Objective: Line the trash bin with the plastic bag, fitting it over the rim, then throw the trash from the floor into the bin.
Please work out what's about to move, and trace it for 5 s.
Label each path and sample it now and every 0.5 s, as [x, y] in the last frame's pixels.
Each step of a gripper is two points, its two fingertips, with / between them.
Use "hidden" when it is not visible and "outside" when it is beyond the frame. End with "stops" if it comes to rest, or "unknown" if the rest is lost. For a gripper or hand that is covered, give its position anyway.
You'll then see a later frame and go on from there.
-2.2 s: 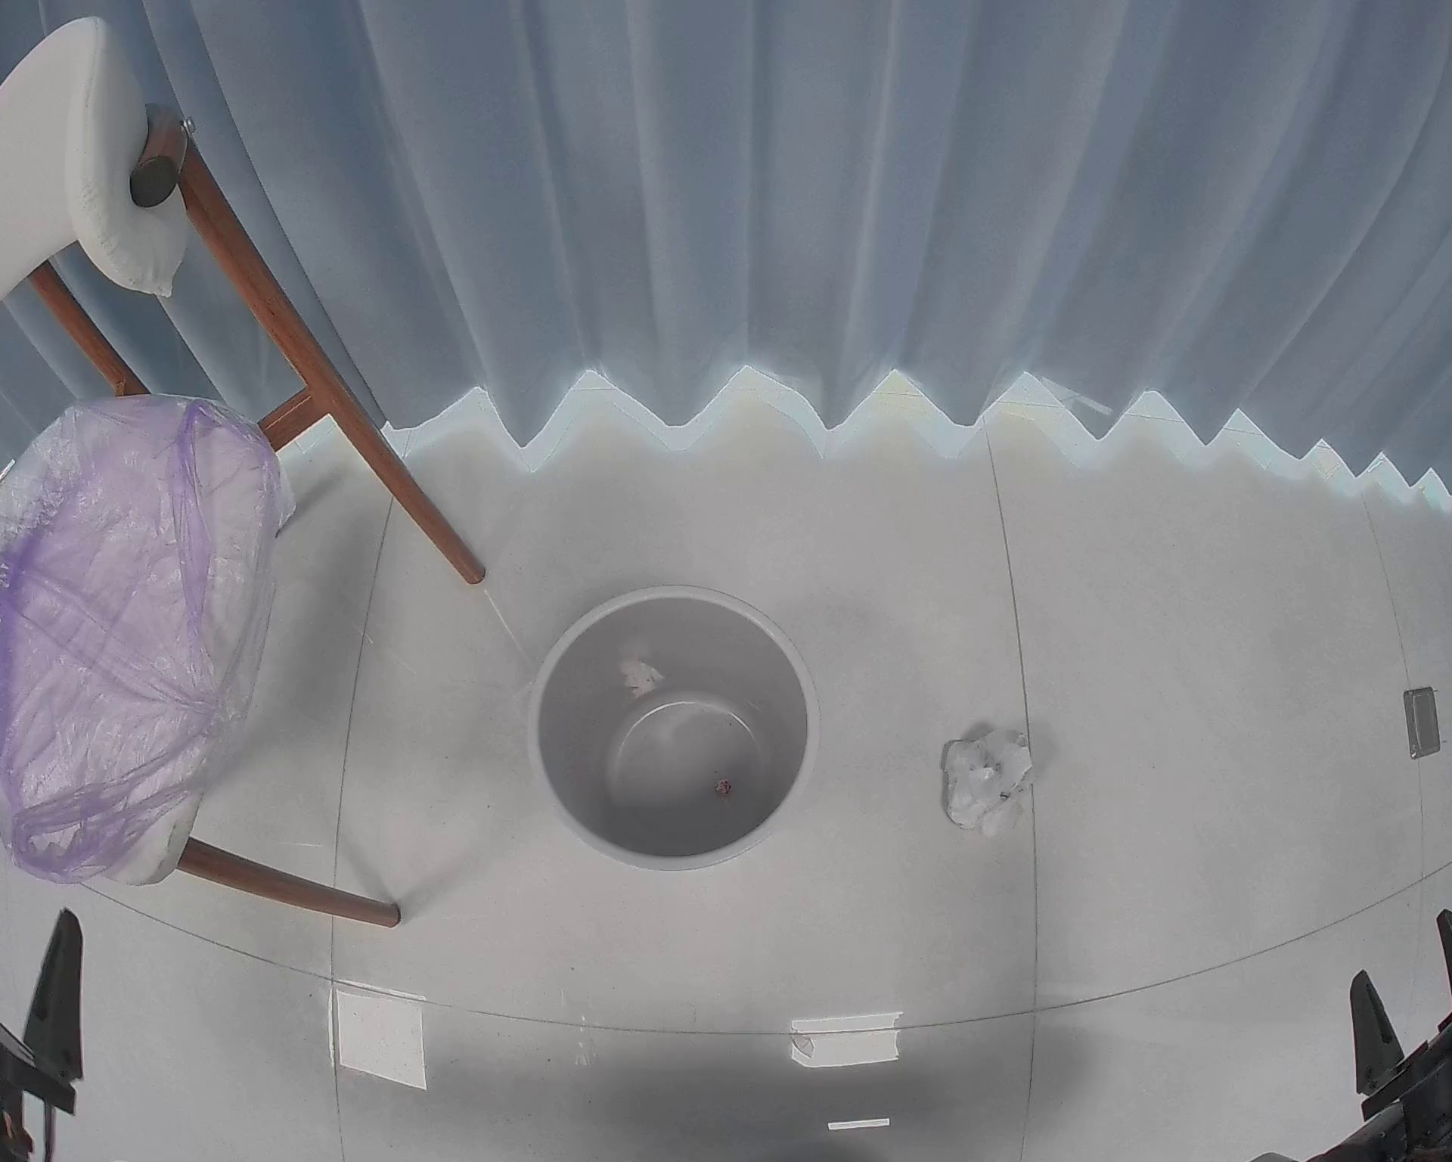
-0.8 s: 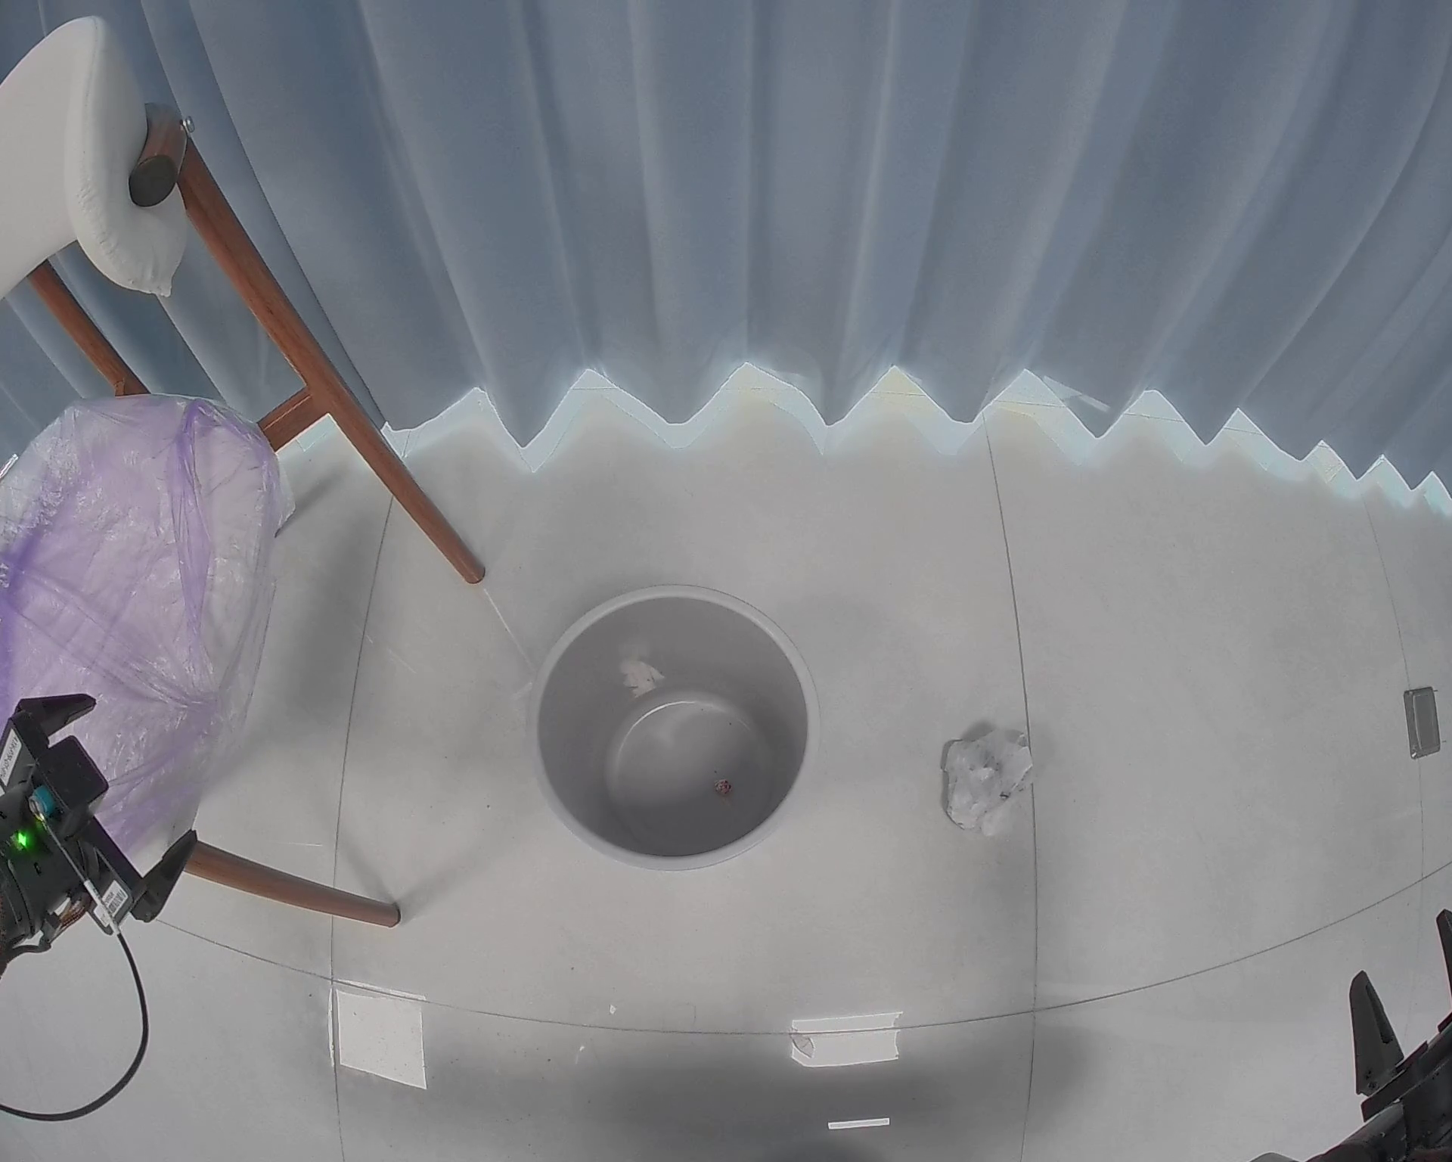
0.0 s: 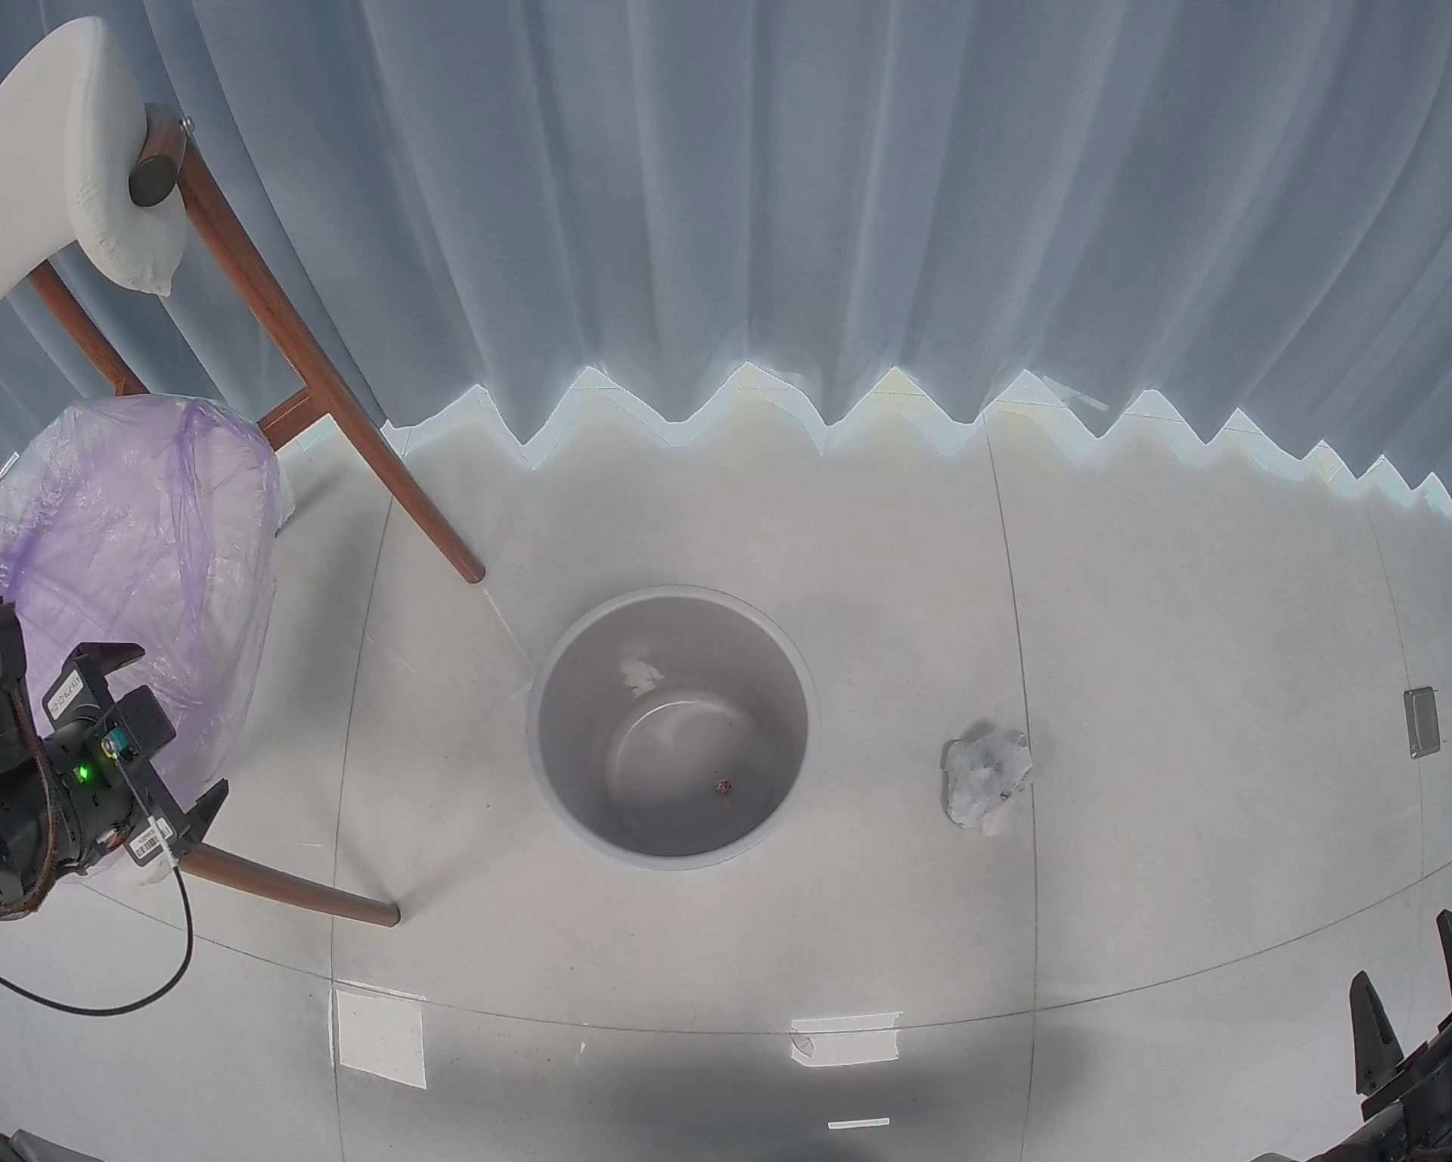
purple plastic bag: [127, 629] [127, 627] [133, 618] [224, 608] [516, 623] [610, 734] [597, 733] [600, 704] [615, 676] [601, 649] [599, 638]
robot's left gripper: [142, 657]/[219, 783] [178, 635]/[230, 721] [183, 678]/[187, 683] [265, 600]/[271, 606] [616, 706]/[624, 717] [684, 692]/[691, 700] [499, 655]/[504, 660] [544, 454]/[550, 457] [564, 502]/[570, 505] [554, 468]/[561, 470] [551, 452]/[558, 455]
robot's right gripper: [1362, 978]/[1440, 922] [1362, 978]/[1440, 922] [1362, 978]/[1440, 922] [1363, 976]/[1441, 922] [1365, 975]/[1441, 922] [1365, 974]/[1441, 922] [1365, 974]/[1441, 922] [1363, 977]/[1439, 924] [1422, 866]/outside [1177, 889]/[1232, 822] [785, 1011]/[861, 916]

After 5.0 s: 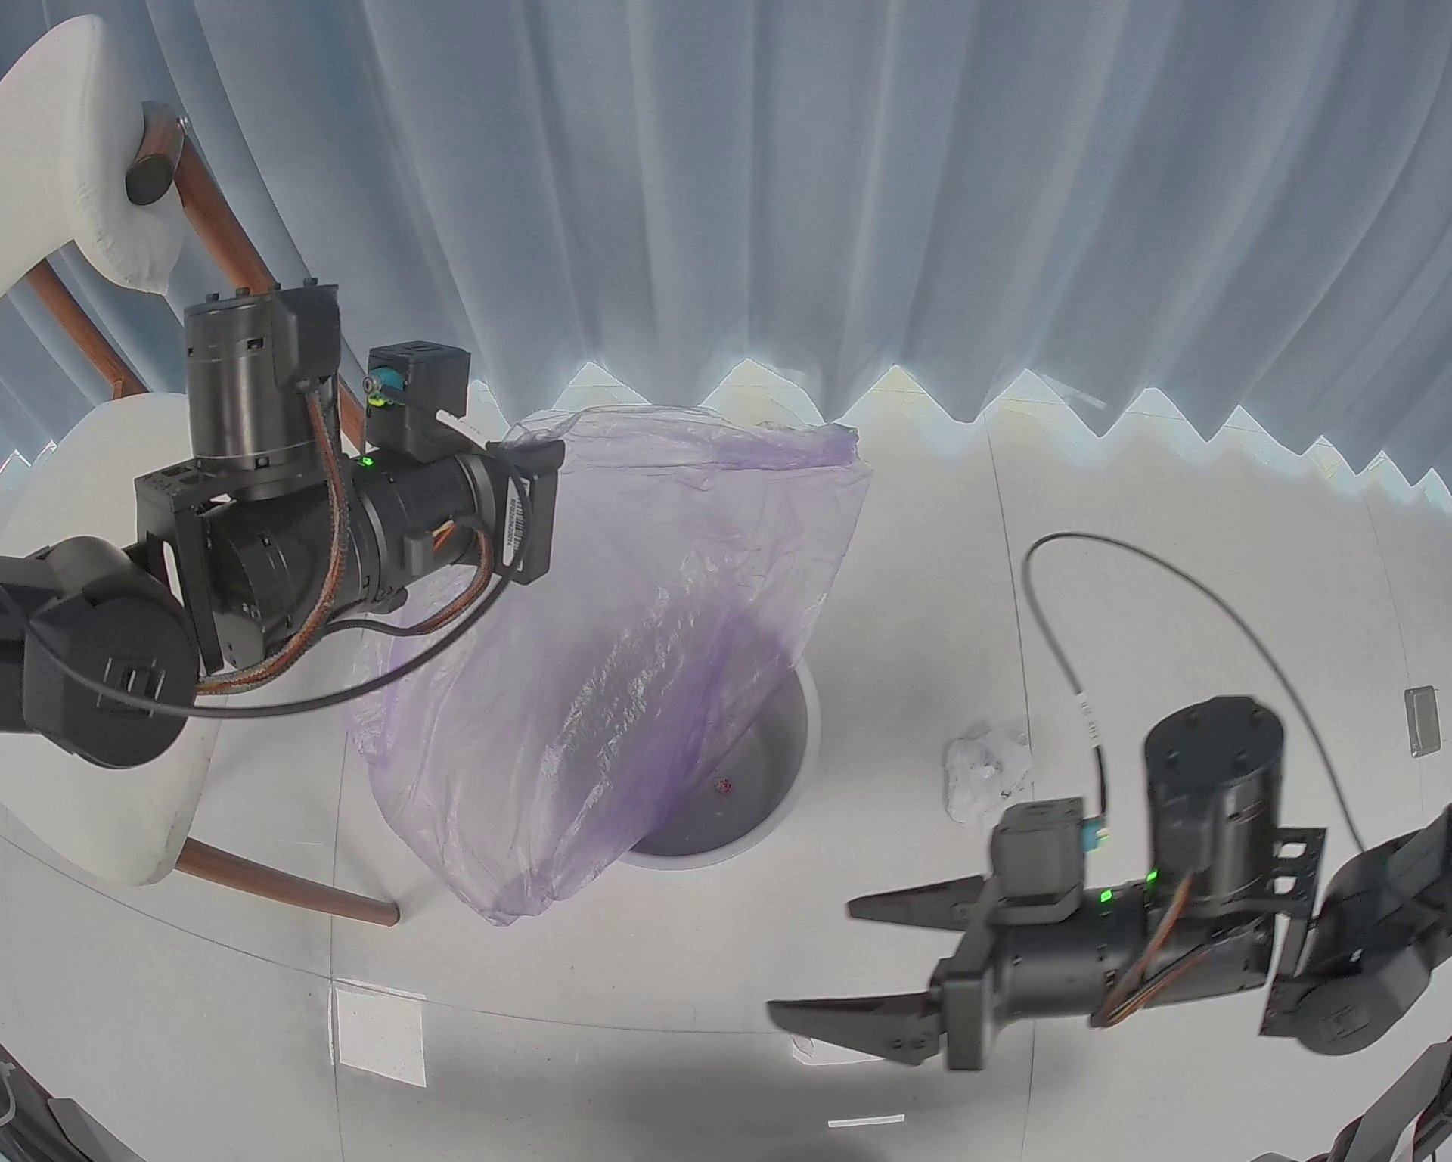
purple plastic bag: [599, 638] [604, 639] [610, 642] [621, 637] [631, 632] [640, 635] [648, 652] [652, 666] [644, 671] stops
robot's left gripper: [551, 452]/[558, 455] [580, 458]/[587, 461] [585, 459]/[592, 461] [570, 454]/[578, 456] [559, 476]/[567, 478] [557, 533]/[564, 536] [547, 573]/[554, 577] [527, 620]/[533, 625] [513, 629]/[519, 634] [517, 652]/[523, 657] [522, 665]/[528, 670]
robot's right gripper: [785, 1011]/[861, 916] [582, 1048]/[587, 1043] [459, 970]/[465, 967] [548, 723]/[554, 722] [630, 663]/[637, 661] [552, 798]/[558, 794] [742, 914]/[748, 910] [934, 657]/[939, 656] [847, 508]/[852, 507] [723, 618]/[729, 615] [752, 758]/[757, 754]

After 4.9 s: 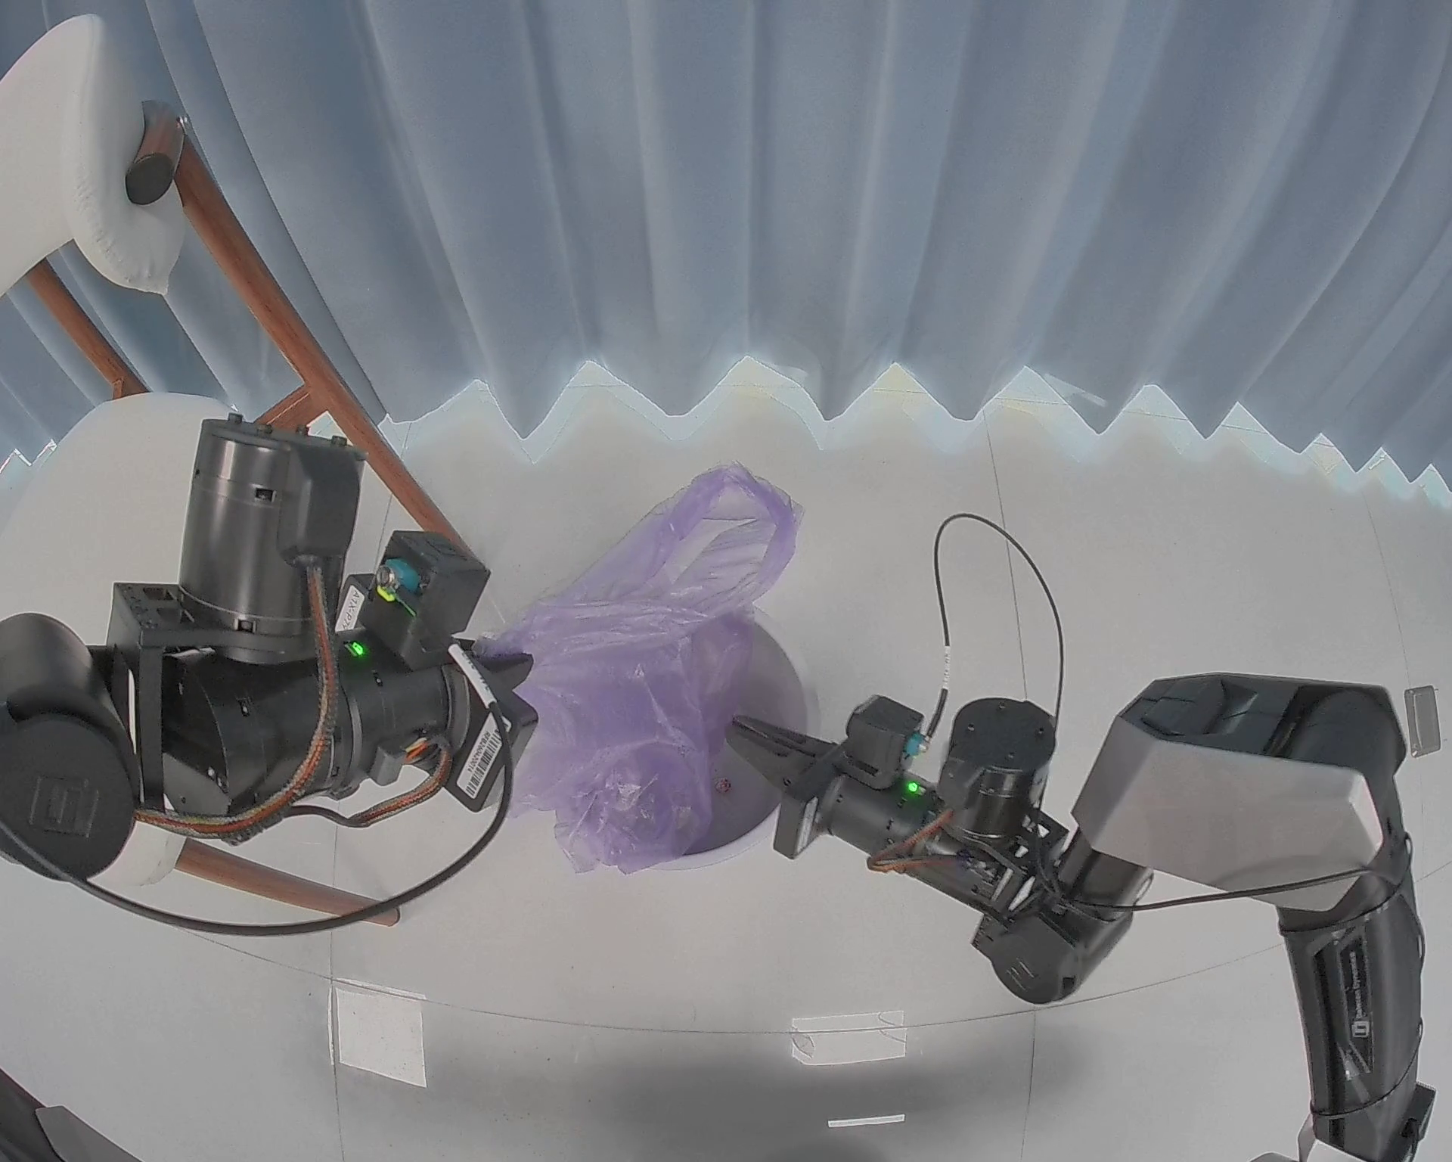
purple plastic bag: [642, 679] [669, 681] [697, 689] [699, 692] [699, 691] [707, 686] [740, 690] [758, 702] [776, 714] [788, 740] [789, 766]
robot's left gripper: [518, 661]/[525, 666] [549, 689]/[555, 694] [573, 710]/[579, 715] [574, 709]/[580, 714] [569, 711]/[575, 716] [571, 713]/[577, 718] [542, 692]/[685, 757] [475, 749]/[632, 779] [518, 649]/[661, 659] [587, 837]/[731, 902] [568, 923]/[709, 1012]
robot's right gripper: [733, 734]/[739, 730] [844, 757]/[867, 756] [765, 632]/[864, 690] [744, 664]/[841, 721] [755, 639]/[779, 656] [779, 598]/[785, 602] [805, 654]/[811, 655] [905, 739]/[909, 736] [923, 764]/[926, 760] [926, 767]/[930, 764] [932, 738]/[936, 735]

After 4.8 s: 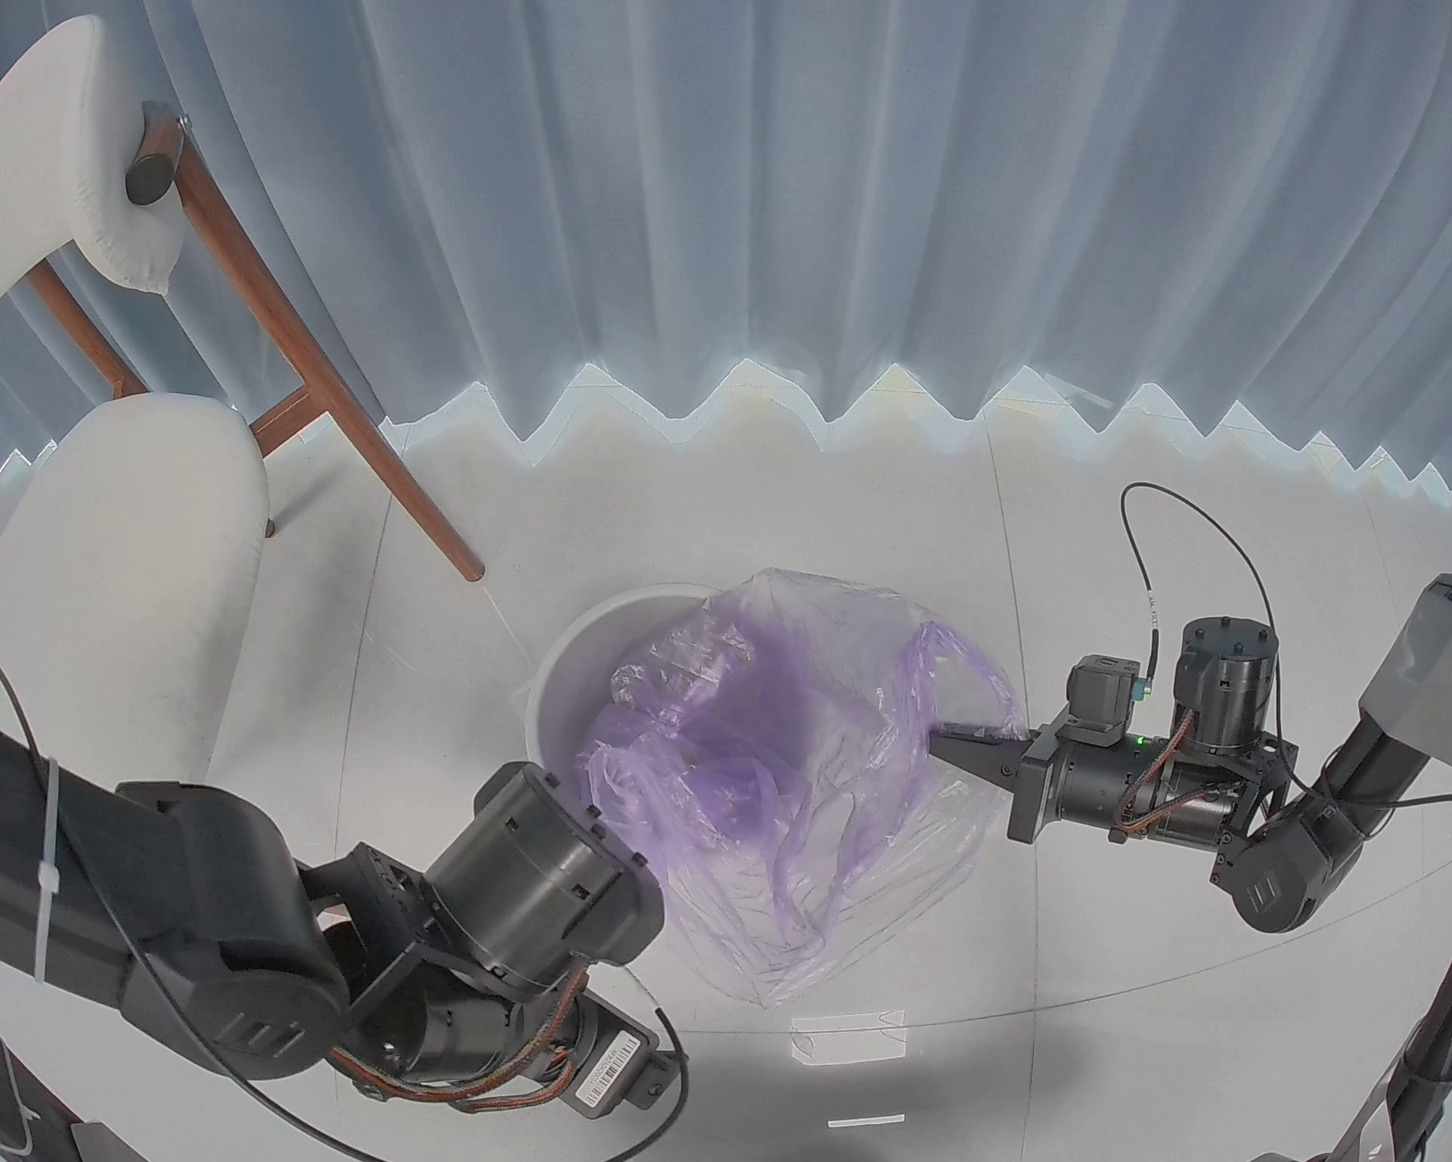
purple plastic bag: [789, 767] [789, 764] [789, 761] [789, 758] [785, 750] [764, 709] [690, 679] [656, 665] [685, 671] stops
robot's left gripper: [544, 968]/[676, 1058] [630, 686]/[802, 741] [797, 766]/[938, 850] [749, 795]/[878, 868] [789, 826]/[798, 830] [684, 675]/[692, 675] [482, 584]/[489, 583] [475, 627]/[482, 625] [554, 601]/[561, 599] [549, 596]/[556, 593] [563, 601]/[571, 599]
robot's right gripper: [931, 745]/[935, 742] [938, 742]/[941, 739] [943, 754]/[946, 751] [939, 751]/[943, 748] [939, 744]/[943, 741] [914, 710]/[918, 706] [798, 612]/[802, 609] [812, 570]/[816, 567] [784, 603]/[855, 576] [886, 634]/[960, 675] [769, 651]/[866, 702]

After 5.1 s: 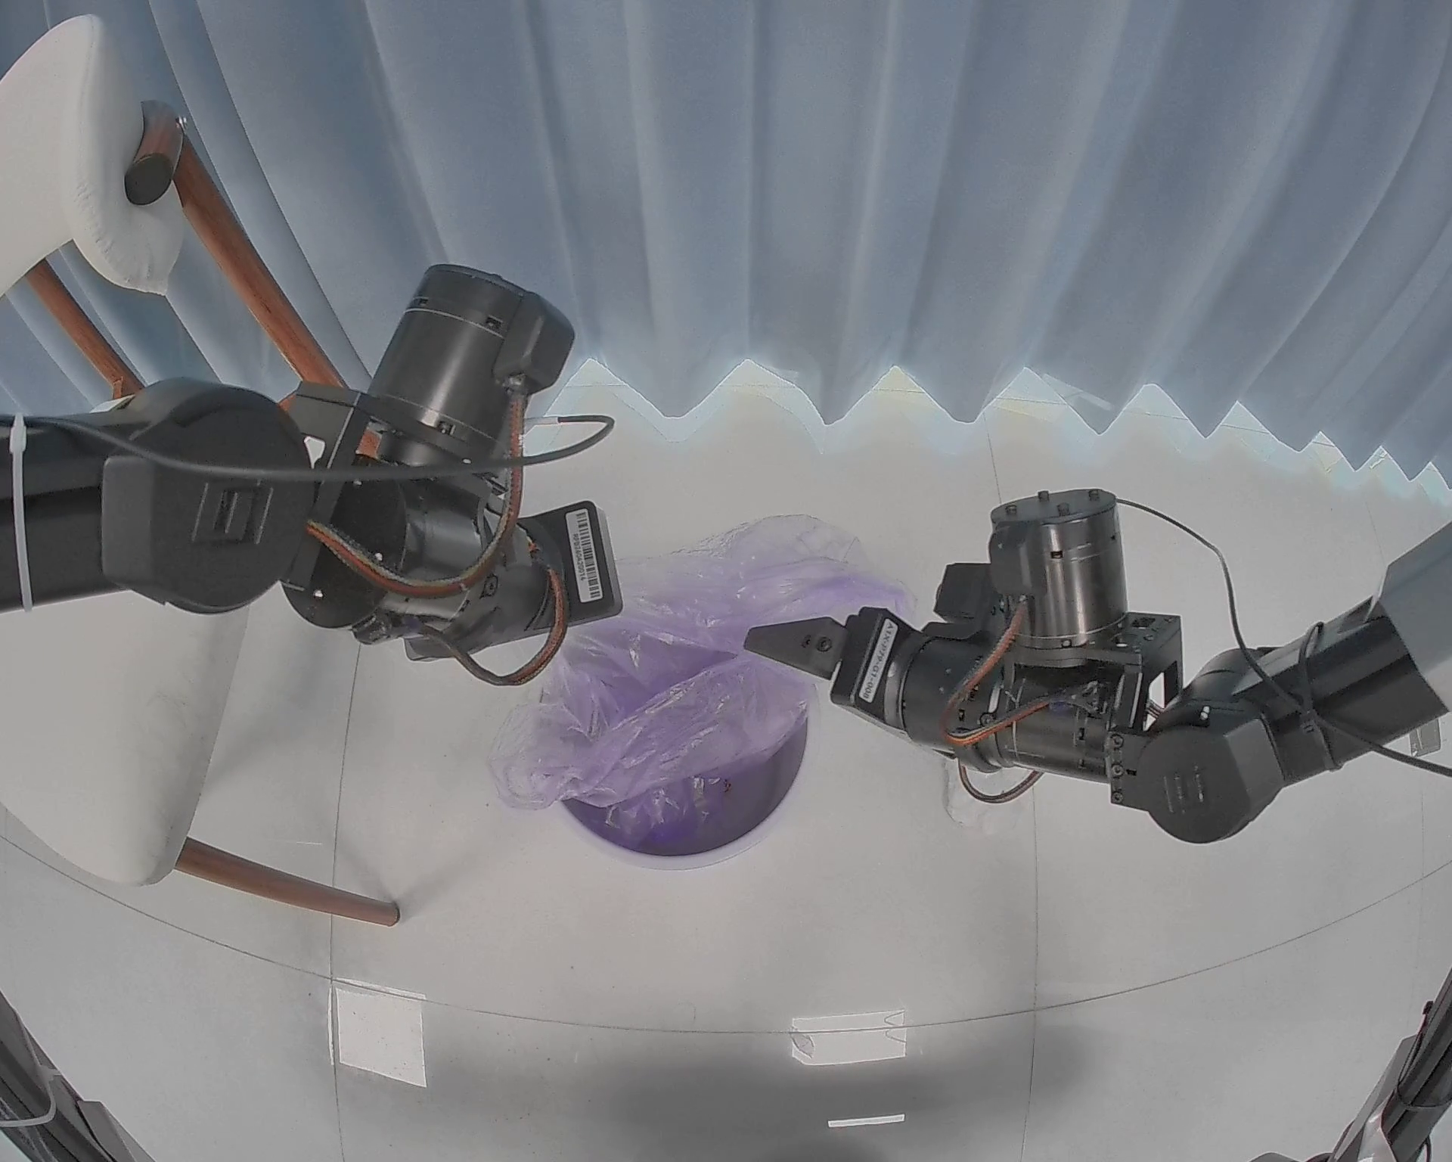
purple plastic bag: [690, 676] [687, 679] [699, 697] [689, 735] [680, 772] [688, 782] [674, 795] [664, 832] [670, 809] [669, 778] [673, 769]
robot's left gripper: [563, 604]/[571, 602] [561, 604]/[569, 602] [457, 608]/[464, 607] [399, 806]/[405, 807] [413, 852]/[419, 853] [456, 874]/[462, 876] [450, 895]/[456, 898] [352, 875]/[357, 878] [404, 794]/[408, 797] [417, 704]/[421, 706] [414, 697]/[418, 699]
robot's right gripper: [753, 647]/[851, 698] [737, 672]/[803, 703] [817, 804]/[823, 803] [865, 887]/[870, 883] [849, 925]/[853, 922] [852, 942]/[857, 939] [849, 933]/[853, 930] [904, 930]/[908, 928] [927, 842]/[931, 841] [929, 742]/[934, 741] [929, 719]/[934, 718]

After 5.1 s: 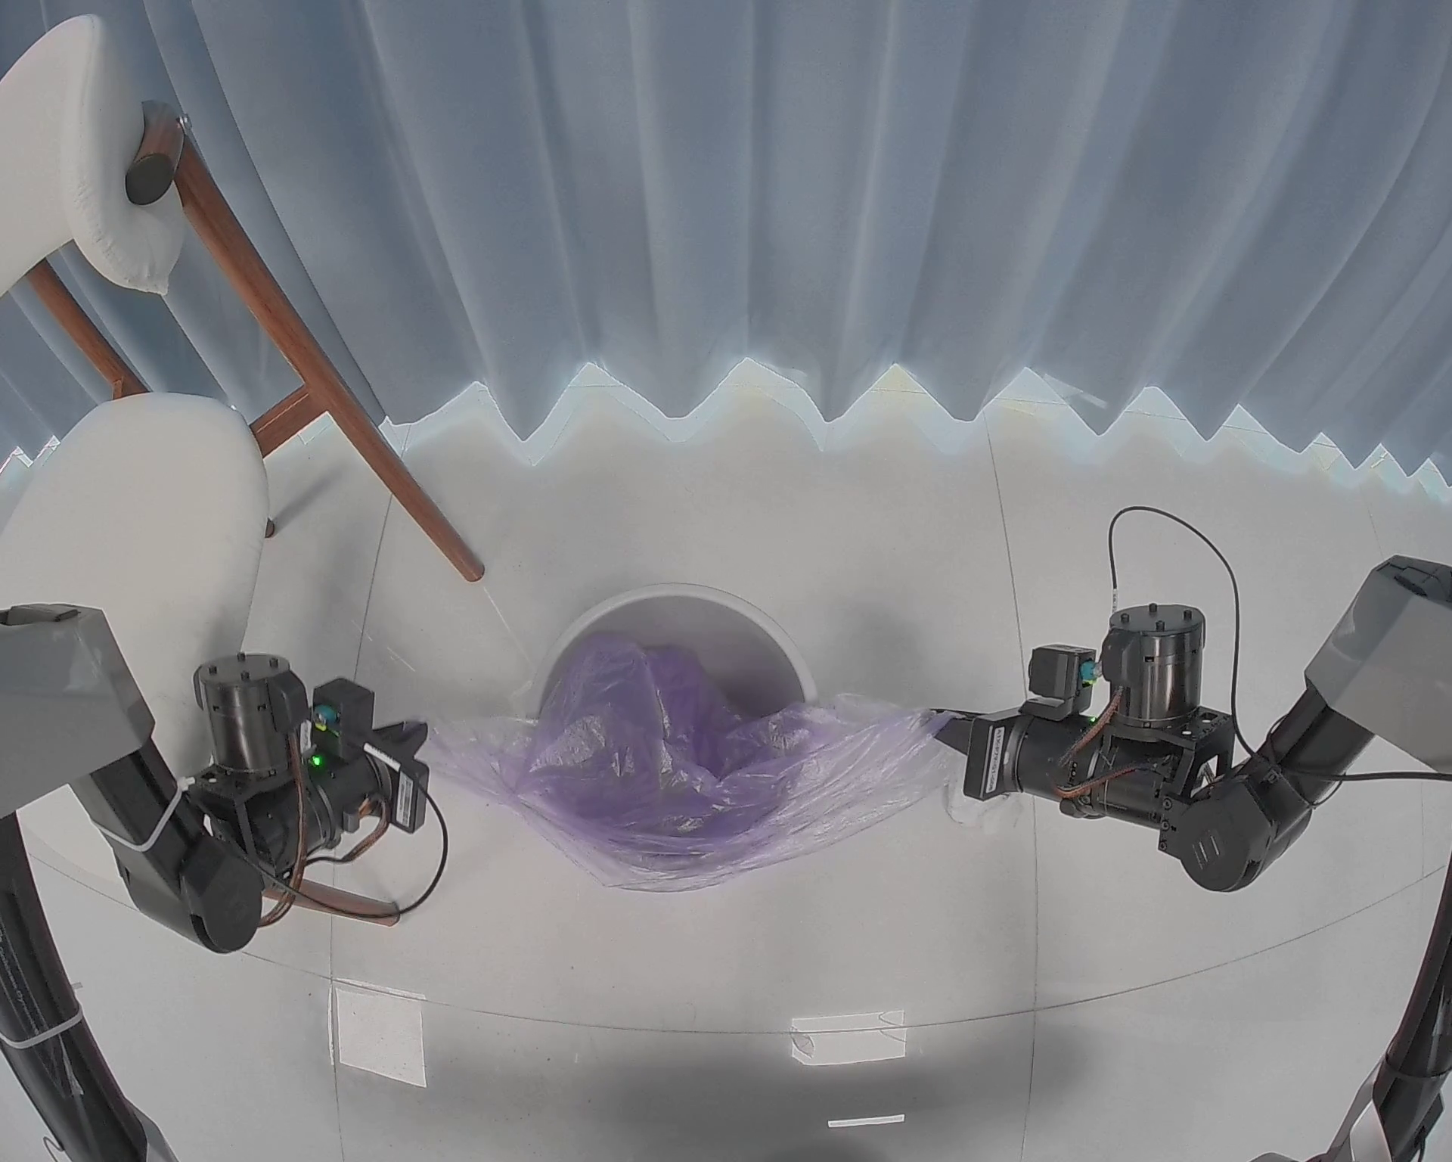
robot's left gripper: [418, 728]/[423, 731] [411, 812]/[416, 815] [424, 799]/[428, 801] [453, 714]/[457, 716] [413, 703]/[479, 733] [386, 754]/[476, 801] [557, 796]/[650, 752] [657, 863]/[753, 806] [644, 964]/[741, 921] [644, 978]/[747, 940] [585, 872]/[676, 812]
robot's right gripper: [929, 726]/[933, 724] [937, 768]/[941, 767] [942, 782]/[946, 781] [926, 698]/[930, 697] [916, 715]/[973, 709] [934, 723]/[1008, 712] [844, 674]/[917, 704] [772, 750]/[857, 777] [825, 706]/[908, 743] [780, 726]/[864, 766] [744, 737]/[827, 779]

